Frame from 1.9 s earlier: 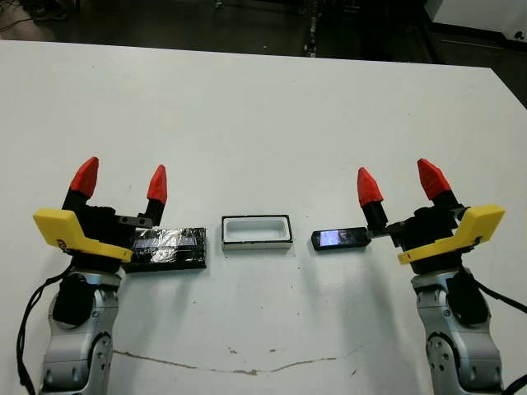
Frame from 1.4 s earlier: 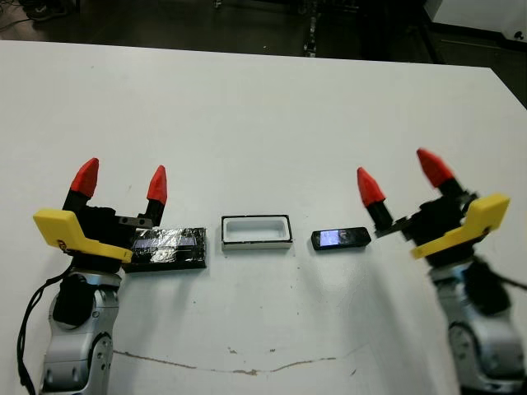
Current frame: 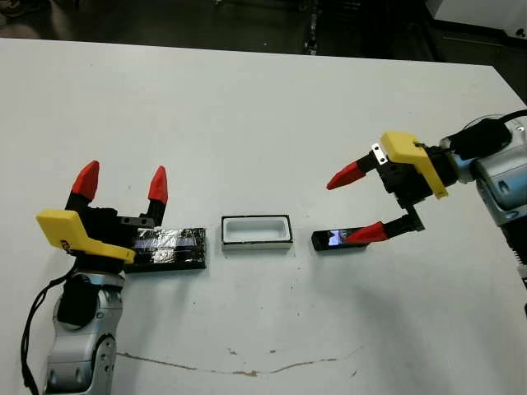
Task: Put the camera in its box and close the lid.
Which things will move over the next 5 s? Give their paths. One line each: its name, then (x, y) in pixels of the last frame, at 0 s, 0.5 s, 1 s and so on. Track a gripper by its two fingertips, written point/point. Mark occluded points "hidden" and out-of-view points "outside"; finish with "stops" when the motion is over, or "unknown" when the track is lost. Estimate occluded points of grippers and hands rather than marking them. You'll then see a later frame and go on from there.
small black camera: (341, 239) (341, 239) (341, 239) (341, 239) (341, 239) (340, 220) (340, 202) (327, 193) (296, 199) (268, 205) (258, 209)
right gripper: (345, 240)/(327, 188) (342, 249)/(321, 200) (338, 254)/(319, 208) (333, 256)/(319, 221) (334, 258)/(319, 224) (328, 235)/(319, 207) (322, 212)/(318, 191) (307, 200)/(306, 183) (277, 206)/(277, 187) (251, 211)/(252, 192) (240, 215)/(242, 195)

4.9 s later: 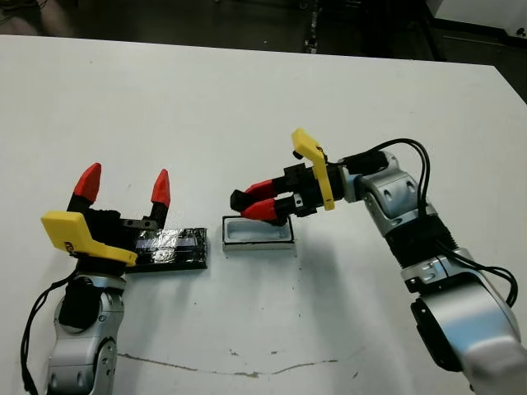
small black camera: (259, 208) (256, 211) (256, 216) (258, 223) (258, 225) (258, 227) stops
left gripper: (99, 163)/(166, 169) (99, 163)/(165, 170) (99, 164)/(165, 170) (100, 164)/(165, 170) (100, 164)/(165, 170) (100, 164)/(165, 170) (100, 164)/(165, 170) (100, 165)/(165, 171) (98, 164)/(164, 171) (98, 151)/(161, 174) (117, 141)/(157, 190)
right gripper: (240, 214)/(242, 194) (238, 217)/(240, 197) (237, 223)/(239, 203) (239, 231)/(240, 211) (240, 234)/(241, 213) (243, 235)/(244, 211) (253, 226)/(254, 192) (263, 218)/(264, 174) (292, 201)/(302, 154) (369, 177)/(398, 158) (389, 191)/(404, 187)

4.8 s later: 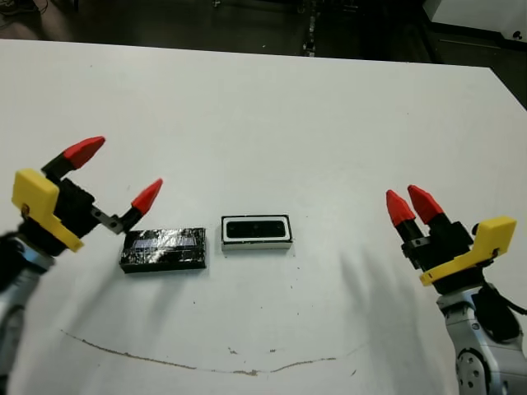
glossy black box lid: (164, 249) (164, 249) (164, 249) (164, 249) (164, 249) (164, 249) (164, 249) (165, 248) (167, 247) (168, 246) (169, 234)
left gripper: (105, 138)/(161, 179) (137, 145)/(150, 207) (156, 178)/(156, 240) (173, 202)/(164, 264) (179, 213)/(168, 273) (178, 217)/(167, 276) (176, 220)/(167, 278) (173, 224)/(166, 276) (170, 226)/(167, 271) (167, 228)/(168, 267) (163, 220)/(169, 256)
right gripper: (389, 191)/(410, 186) (390, 192)/(394, 189) (387, 192)/(392, 190) stops

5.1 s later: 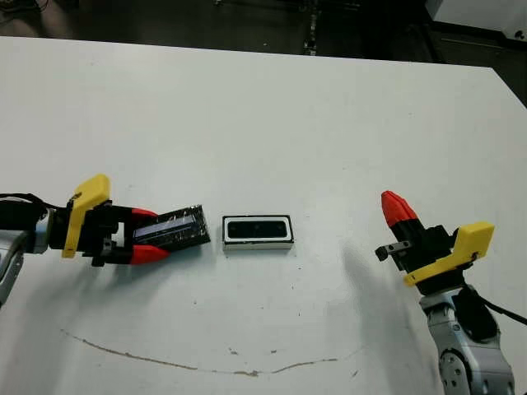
glossy black box lid: (169, 231) (165, 213) (185, 216) (205, 220) (226, 223) (236, 224) (248, 223) (256, 226) (261, 227) stops
left gripper: (162, 218)/(170, 253) (157, 199)/(164, 235) (178, 202)/(184, 239) (200, 205)/(203, 242) (221, 208)/(223, 245) (231, 210)/(234, 245) (240, 210)/(246, 245) (249, 210)/(254, 247) (257, 211)/(264, 249) (264, 208)/(270, 250) (269, 202)/(273, 250)

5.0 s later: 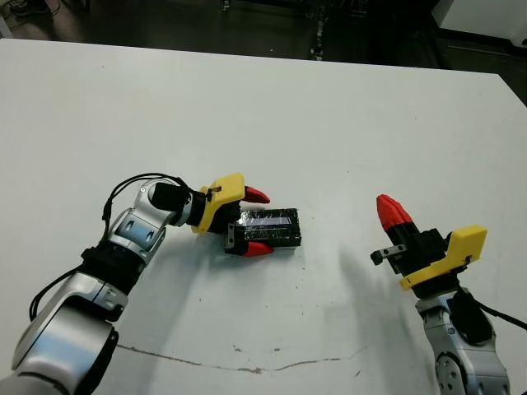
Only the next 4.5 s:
left gripper: (269, 202)/(273, 250) (262, 200)/(266, 250) (224, 197)/(228, 249) (175, 188)/(182, 236) (212, 187)/(220, 218) (250, 186)/(258, 200) (269, 189)/(274, 194) (276, 194)/(278, 197) (249, 170)/(251, 172) (113, 129)/(119, 132)
right gripper: (378, 197)/(383, 194) (377, 197)/(383, 195) (375, 197)/(381, 195) (375, 197)/(380, 195) (374, 197)/(380, 195) (374, 197)/(380, 195) (374, 198)/(380, 196) (374, 199)/(380, 197) (372, 201)/(378, 198) (393, 187)/(399, 184)

